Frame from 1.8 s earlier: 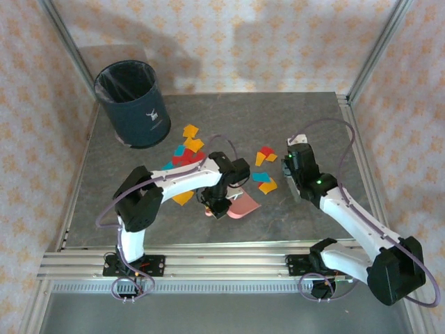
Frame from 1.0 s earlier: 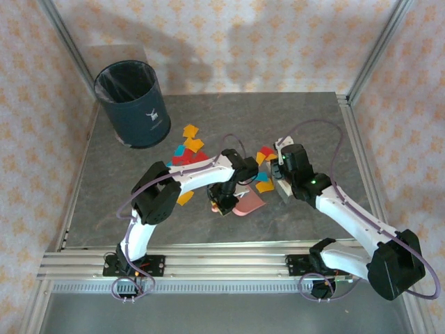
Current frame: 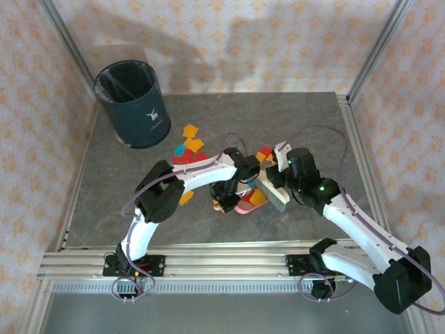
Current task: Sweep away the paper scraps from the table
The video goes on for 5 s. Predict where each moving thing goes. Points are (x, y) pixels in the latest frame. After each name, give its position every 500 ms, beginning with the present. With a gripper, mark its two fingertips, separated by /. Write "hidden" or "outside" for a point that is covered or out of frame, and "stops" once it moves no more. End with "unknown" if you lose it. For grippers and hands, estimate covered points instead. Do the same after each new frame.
pink dustpan: (245, 199) (240, 196) (236, 194) (236, 194) (236, 194) (236, 194) (235, 193) (233, 192) (229, 191) stops
cream hand brush: (273, 188) (291, 180) (291, 158) (281, 149) (273, 151) (266, 160) (267, 170) (269, 171) (266, 163) (258, 160) (253, 165)
blue paper scrap: (248, 184) (243, 182) (239, 180) (238, 180) (238, 180) (238, 180) (238, 179) (235, 178) (231, 176) (230, 175) (229, 173)
orange paper scrap: (258, 198) (253, 195) (250, 192) (249, 192) (249, 192) (249, 192) (249, 191) (247, 189) (243, 188) stops
red paper scrap: (249, 196) (245, 192) (241, 190) (241, 190) (241, 190) (241, 190) (241, 189) (238, 188) (235, 186) stops
red paper scrap: (266, 151) (266, 151) (266, 151) (266, 151) hidden (250, 161) (248, 168) (245, 173) stops
orange paper scrap: (260, 159) (260, 159) (260, 159) (260, 159) (256, 159) (248, 162) (241, 168) (237, 173) stops
orange paper scrap: (271, 157) (271, 157) (271, 157) (271, 157) (267, 159) (257, 165) (247, 168) (242, 167) stops
robot's left gripper: (220, 207)/(223, 211) (216, 205)/(220, 209) (212, 204)/(215, 208) (211, 204)/(215, 208) (211, 204)/(215, 208) (211, 204)/(215, 208) (212, 204)/(215, 207) (211, 203)/(215, 206) stops
robot's right gripper: (269, 168)/(273, 166) (290, 156)/(295, 156) (294, 142)/(299, 142) (282, 132)/(286, 131) (268, 134)/(272, 133) (256, 144)/(260, 142) (256, 158)/(260, 155) (265, 154)/(269, 152) (258, 142)/(262, 140) (249, 143)/(253, 141) (243, 148)/(247, 146)

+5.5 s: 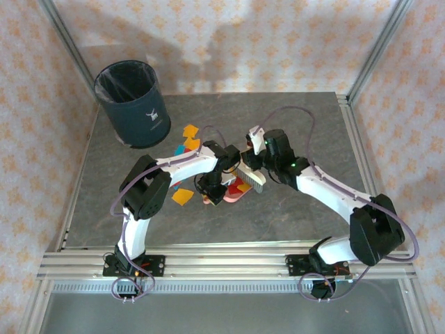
pink dustpan: (231, 187) (231, 187) (232, 188) (232, 189) (233, 190) (233, 190) (231, 180) (227, 158) (201, 127) (175, 95) (153, 73)
cream hand brush: (251, 173) (252, 169) (252, 171) (251, 173) (252, 173) (256, 169) (270, 167) (280, 173) (278, 175) (276, 178) (275, 180)
orange paper scrap: (245, 186) (245, 184) (246, 186) (247, 188) (248, 189) (248, 189) (247, 178) (243, 152) (215, 118) (188, 83) (163, 59)
red paper scrap: (235, 189) (235, 189) (236, 190) (237, 192) (238, 193) (238, 193) (236, 183) (232, 160) (208, 130) (184, 100) (162, 77)
red paper scrap: (237, 182) (236, 182) (237, 184) (237, 186) (238, 187) (237, 188) (235, 178) (230, 154) (204, 126) (178, 98) (156, 78)
orange paper scrap: (232, 171) (232, 171) hidden hidden hidden hidden hidden (222, 143) (195, 120) (169, 97) (147, 81)
robot's left gripper: (210, 200)/(213, 203) (210, 200)/(213, 203) (210, 201)/(214, 204) (213, 203)/(216, 206) (213, 203)/(216, 206) (213, 203)/(216, 206) (212, 196)/(216, 199) (207, 177)/(212, 180) (189, 139)/(194, 141) (166, 113)/(171, 114) (156, 104)/(161, 103)
robot's right gripper: (244, 153)/(247, 151) (248, 149)/(253, 147) (260, 146)/(265, 145) (251, 150)/(255, 148) (246, 154)/(250, 152) (256, 148)/(260, 147) (275, 144)/(280, 143) (282, 153)/(287, 153) (279, 155)/(284, 155) (277, 157)/(282, 157) (276, 159)/(280, 159)

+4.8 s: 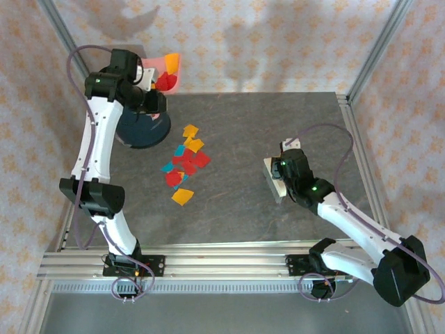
pink dustpan: (159, 77) (145, 68) (139, 66) (135, 60) (131, 54) (130, 55) (131, 56) (126, 78) (120, 107) (119, 121) (125, 126)
cream hand brush: (275, 180) (274, 181) (273, 180) (272, 180) (271, 180) (270, 180) (266, 181) (241, 166) (211, 147) (199, 141) (202, 145)
orange paper scrap: (172, 63) (149, 53) (132, 62) hidden hidden hidden hidden hidden hidden hidden hidden
red paper scrap: (169, 82) (152, 70) (140, 70) hidden hidden hidden hidden hidden hidden hidden hidden
red paper scrap: (162, 81) (148, 72) (138, 72) hidden hidden hidden hidden hidden hidden hidden hidden
orange paper scrap: (153, 83) (138, 77) (132, 74) hidden hidden hidden hidden hidden hidden hidden hidden
robot's left gripper: (158, 108)/(164, 107) (152, 98)/(156, 96) (149, 94)/(152, 90) (151, 88)/(151, 83) (148, 71)/(146, 66) (147, 69)/(144, 64) (147, 71)/(145, 66) (142, 89)/(143, 85) (127, 137)/(132, 134) (128, 156)/(133, 154) (130, 159)/(135, 157)
robot's right gripper: (277, 158)/(281, 158) (275, 160)/(280, 160) (274, 160)/(279, 160) (272, 159)/(277, 159) (272, 159)/(276, 159) (271, 159)/(275, 159) (269, 159)/(274, 159) (246, 140)/(250, 141) (218, 121)/(222, 122) (208, 120)/(211, 122) (215, 129)/(218, 131)

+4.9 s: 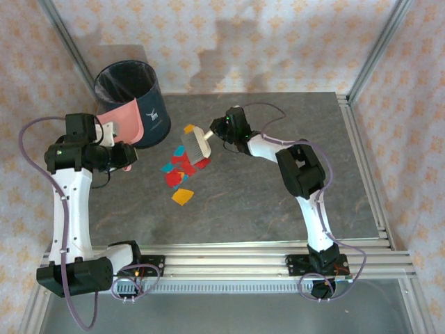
pink dustpan: (122, 125) (139, 131) (168, 141) (192, 160) (210, 176) (217, 186) (223, 188) (228, 185) (233, 182) (234, 183) (235, 186)
cream hand brush: (197, 143) (220, 150) (248, 153) (262, 151) (272, 151) (277, 154) (274, 156) (266, 158) (258, 160) (257, 162) (262, 160)
orange paper scrap: (190, 131) (202, 133) stops
orange paper scrap: hidden hidden hidden hidden (259, 161) (259, 161) (256, 162) (251, 164) (246, 166) (243, 169) (244, 170)
orange paper scrap: hidden hidden hidden hidden (251, 157) (251, 157) (249, 157) (245, 159) (242, 160) (239, 163) (240, 166)
blue paper scrap: (179, 150) (201, 156) (226, 160) (234, 162) (239, 164) (239, 164) (238, 164) (237, 164) (235, 164) hidden hidden
red paper scrap: (202, 161) (223, 168) (248, 174) (256, 175) (261, 175) (261, 175) (259, 176) (256, 176) (252, 177) stops
red paper scrap: (187, 157) (208, 163) (233, 167) (243, 169) (248, 170) (248, 170) (246, 171) (243, 173) (240, 176) (237, 179) (239, 181)
robot's left gripper: (129, 159)/(134, 157) (141, 162)/(146, 161) (163, 169)/(168, 170) (180, 180)/(185, 182) (190, 194)/(194, 197) (197, 200)/(200, 203) (203, 200)/(206, 203) (208, 196)/(212, 199) (211, 193)/(214, 196) (210, 192)/(213, 196) (210, 196)/(213, 199)
robot's right gripper: (212, 125)/(215, 128) (235, 131)/(238, 133) (258, 134)/(262, 135) (263, 131)/(267, 132) (285, 132)/(290, 133) (285, 134)/(290, 133) (270, 137)/(274, 136) (255, 141)/(259, 140) (244, 144)/(248, 142) (247, 144)/(251, 142) (261, 139)/(266, 138)

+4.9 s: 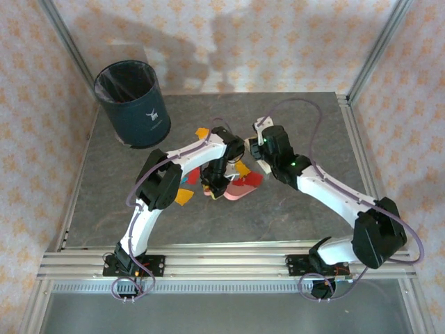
pink dustpan: (234, 185) (236, 189) (238, 190) (240, 189) (239, 187) (230, 181) (207, 169) (197, 162) (195, 164) (200, 169) (212, 178)
cream hand brush: (259, 157) (274, 171) (265, 172) (263, 172) (262, 171) (264, 164) (235, 147) (213, 131) (215, 136) (230, 150) (252, 163)
orange paper scrap: (243, 170) (245, 173) (248, 175) (248, 177) (246, 177) (237, 170) (212, 154) (199, 148) (197, 150) (204, 156) (217, 167)
orange paper scrap: (239, 166) (241, 167) (244, 169) (244, 171) (242, 172) (233, 165) (207, 151) (195, 144) (194, 146) (200, 153) (213, 163)
red paper scrap: (253, 180) (255, 182) (255, 184) (250, 187) (244, 188) (235, 180) (212, 165) (201, 158) (199, 160) (205, 166) (218, 176)
red paper scrap: (238, 181) (241, 184) (243, 186) (240, 188) (237, 188) (228, 181) (204, 168) (193, 163) (192, 164) (198, 169) (210, 178)
robot's left gripper: (210, 195)/(214, 198) (212, 198)/(215, 201) (214, 199)/(218, 202) (217, 197)/(220, 201) (217, 197)/(220, 201) (209, 193)/(212, 197) (188, 186)/(192, 188) (175, 183)/(180, 185) (174, 185)/(179, 187) (179, 189)/(183, 191) (193, 194)/(197, 197)
robot's right gripper: (254, 138)/(259, 137) (273, 150)/(278, 150) (264, 150)/(268, 150) (257, 153)/(261, 152) (264, 150)/(269, 149) (272, 143)/(276, 144) (243, 125)/(247, 126) (223, 112)/(226, 113) (223, 113)/(226, 115) (246, 131)/(249, 134) (270, 149)/(274, 151)

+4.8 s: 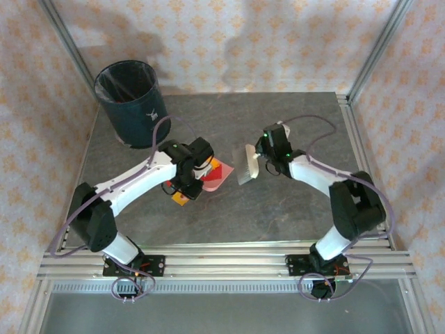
pink dustpan: (209, 175) (218, 182) (227, 189) (236, 196) (239, 194) (242, 191) (243, 190) (243, 190) (239, 187) (230, 157) (208, 129)
cream hand brush: (247, 163) (259, 164) (271, 166) (284, 168) (275, 166) (267, 169) (265, 173) (267, 173) (279, 166) (283, 168) (279, 170)
orange paper scrap: hidden hidden hidden (257, 175) (257, 175) (257, 176) (255, 181) (254, 184) (251, 182) (243, 148) (219, 118)
orange paper scrap: (213, 164) (223, 172) (232, 180) (242, 188) (245, 186) (247, 184) (245, 186) (245, 187) (241, 184) (232, 154) (209, 125)
orange paper scrap: (209, 160) (219, 167) (229, 174) (238, 181) (242, 179) (246, 177) (247, 178) (247, 181) (243, 179) (235, 146) (211, 117)
red paper scrap: (214, 173) (223, 180) (232, 188) (241, 196) (245, 194) (247, 192) (247, 193) (245, 195) (242, 193) (234, 161) (212, 133)
red paper scrap: (207, 175) (216, 182) (225, 189) (234, 196) (237, 194) (239, 193) (240, 193) (240, 194) (236, 192) (227, 161) (204, 135)
robot's left gripper: (188, 192)/(193, 195) (199, 194)/(203, 198) (206, 203)/(210, 207) (213, 205)/(216, 209) (217, 203)/(220, 207) (220, 201)/(223, 205) (221, 201)/(224, 204) (221, 201)/(224, 204) (218, 198)/(221, 201) (210, 175)/(214, 178) (191, 151)/(196, 153)
robot's right gripper: (261, 143)/(265, 145) (272, 147)/(276, 148) (282, 145)/(286, 146) (284, 145)/(289, 145) (272, 146)/(277, 145) (261, 151)/(265, 150) (258, 155)/(262, 154) (263, 154)/(267, 152) (279, 146)/(284, 146) (284, 148)/(289, 148) (280, 150)/(284, 150)

